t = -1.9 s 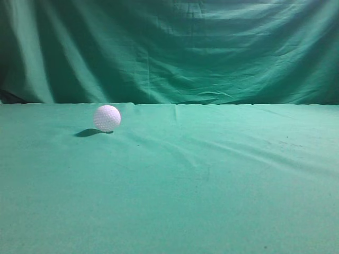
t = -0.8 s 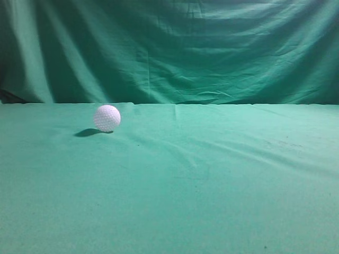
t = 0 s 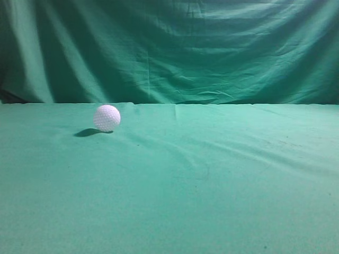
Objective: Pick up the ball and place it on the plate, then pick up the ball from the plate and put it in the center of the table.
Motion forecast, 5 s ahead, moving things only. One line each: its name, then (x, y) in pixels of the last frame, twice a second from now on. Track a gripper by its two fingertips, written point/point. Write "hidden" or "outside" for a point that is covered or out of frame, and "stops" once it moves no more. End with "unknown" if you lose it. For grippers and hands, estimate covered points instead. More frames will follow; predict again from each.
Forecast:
white dimpled ball: (107, 119) (107, 119) (107, 119) (107, 119) (107, 119) (106, 118) (107, 110) (109, 104) hidden hidden hidden
left black gripper: outside outside outside (67, 41)/(75, 42) (84, 90)/(119, 94) (89, 116)/(130, 122) (96, 117)/(126, 122) (100, 114)/(122, 116) outside outside outside

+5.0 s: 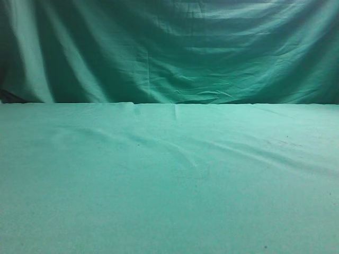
white dimpled ball: hidden hidden hidden (112, 155) (179, 160) (215, 158) (218, 157) stops
right black gripper: outside outside outside outside outside outside outside outside (302, 44)/(333, 41) (248, 97)/(291, 87) (189, 154)/(247, 136)

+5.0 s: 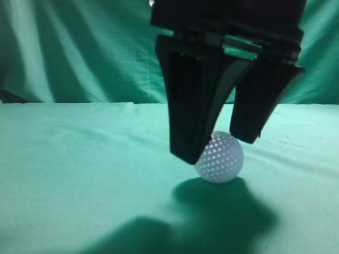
white dimpled ball: (218, 157) (216, 154) (168, 66) (131, 51) (119, 102) (116, 117) (120, 120) stops
right black gripper: (184, 159)/(243, 140) (195, 175)/(239, 160) (150, 81)/(188, 79) (116, 61)/(147, 61) (107, 116)/(135, 112) (95, 129)/(134, 123) (87, 63)/(131, 63) outside outside outside outside

